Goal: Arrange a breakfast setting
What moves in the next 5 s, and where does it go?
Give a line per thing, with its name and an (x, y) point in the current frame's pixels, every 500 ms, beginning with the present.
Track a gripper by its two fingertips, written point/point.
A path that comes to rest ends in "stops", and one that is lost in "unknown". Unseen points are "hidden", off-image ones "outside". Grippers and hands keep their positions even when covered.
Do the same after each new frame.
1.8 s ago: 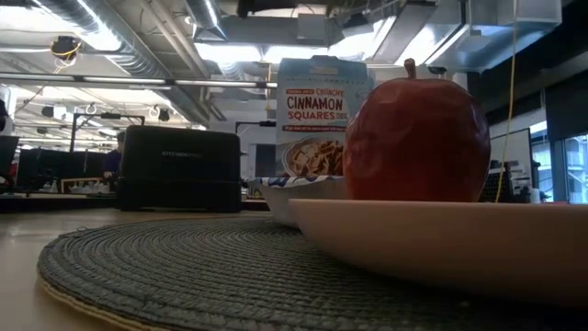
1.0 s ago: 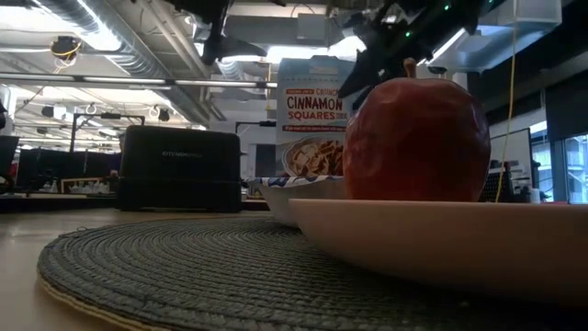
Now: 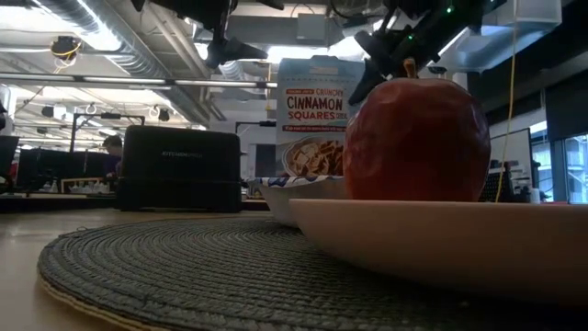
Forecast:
robot's right gripper: (353, 104)/(361, 111) (352, 111)/(360, 117) (345, 120)/(353, 126) (350, 125)/(350, 125) (351, 112)/(351, 112) (355, 115)/(357, 116) (362, 122)/(367, 127) (358, 131)/(358, 132) (350, 122)/(350, 122) (347, 116)/(347, 116) (342, 95)/(343, 96)

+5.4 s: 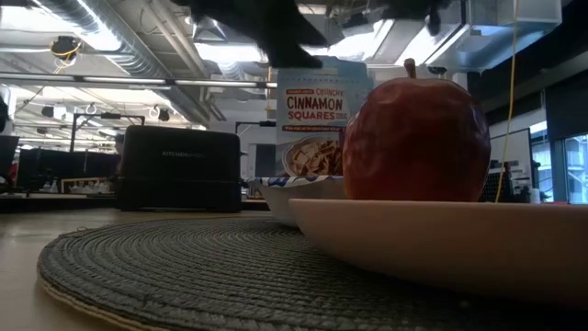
wooden spoon: hidden hidden hidden hidden hidden (349, 131) (344, 85) (329, 48) (283, 93) (237, 138) (219, 166)
robot's left gripper: (319, 61)/(324, 37) (347, 100)/(352, 84) (355, 122)/(362, 109) (364, 121)/(370, 112) (366, 119)/(368, 116) (370, 110)/(370, 110) (375, 56)/(375, 56) outside (235, 17)/(235, 17) (189, 103)/(189, 103) (222, 171)/(222, 171)
robot's right gripper: (376, 11)/(377, 19) outside outside outside/(415, 7) (417, 2)/(417, 10) (417, 2)/(417, 10) (418, 2)/(418, 11) (421, 6)/(420, 14) (425, 15)/(423, 22) (431, 23)/(430, 31) (434, 29)/(433, 36)

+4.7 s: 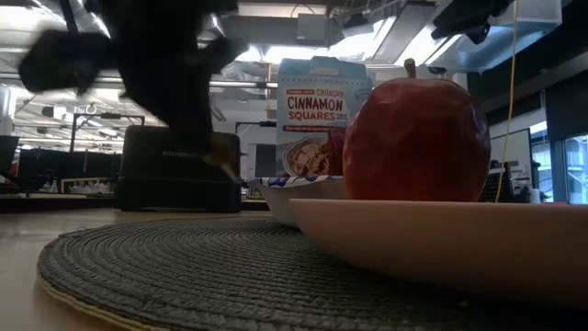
wooden spoon: (219, 156) (220, 173) (221, 190) (221, 202) (219, 214) (219, 221) stops
robot's left gripper: (210, 144)/(210, 144) (226, 171)/(226, 171) (208, 192)/(208, 192) (212, 204)/(209, 205) (211, 206)/(208, 207) (219, 204)/(202, 210) (227, 132)/(212, 133) outside outside outside outside
robot's right gripper: (434, 26)/(433, 34) (434, 29)/(433, 36) (436, 33)/(435, 40) (436, 32)/(435, 39) (436, 32)/(435, 39) (436, 32)/(435, 39) (435, 26)/(433, 34) outside outside outside outside

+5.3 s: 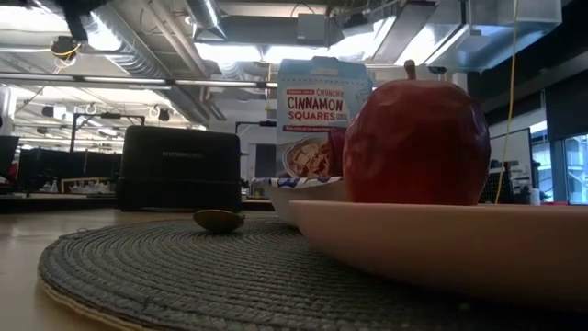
robot's left gripper: outside (150, 32)/(148, 16) (159, 63)/(157, 48) (158, 86)/(157, 71) (160, 100)/(159, 91) stops
robot's right gripper: outside outside (474, 13)/(468, 24) (463, 77)/(457, 86) (493, 147)/(483, 152) (516, 198)/(502, 199) stops

